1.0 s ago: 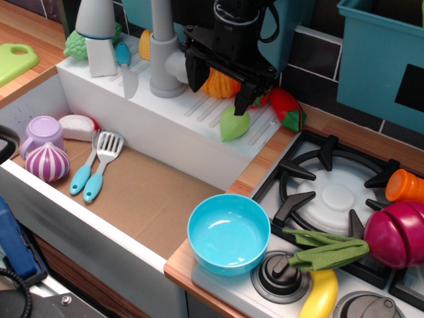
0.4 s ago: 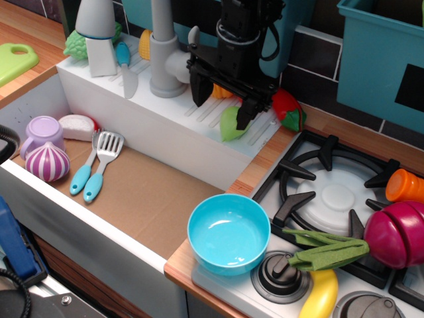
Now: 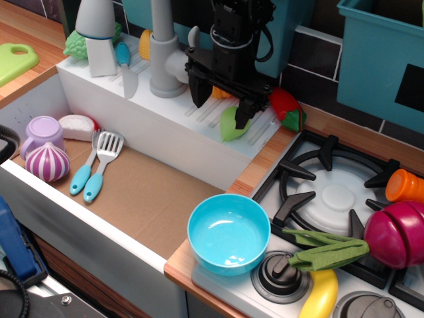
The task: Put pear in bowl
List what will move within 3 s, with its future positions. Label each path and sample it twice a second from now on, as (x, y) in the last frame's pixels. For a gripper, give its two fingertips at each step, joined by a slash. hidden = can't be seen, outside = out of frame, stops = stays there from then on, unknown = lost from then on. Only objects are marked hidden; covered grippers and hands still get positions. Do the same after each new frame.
green toy pear: (234, 123) (230, 122) (227, 117) (220, 113) (234, 121) (247, 144) (244, 163)
black robot gripper: (199, 108)/(239, 129) (205, 116)/(242, 136) (211, 116)/(241, 131) (201, 113)/(234, 129) (209, 123)/(252, 139) (220, 147)/(267, 161) (216, 168)/(266, 182)

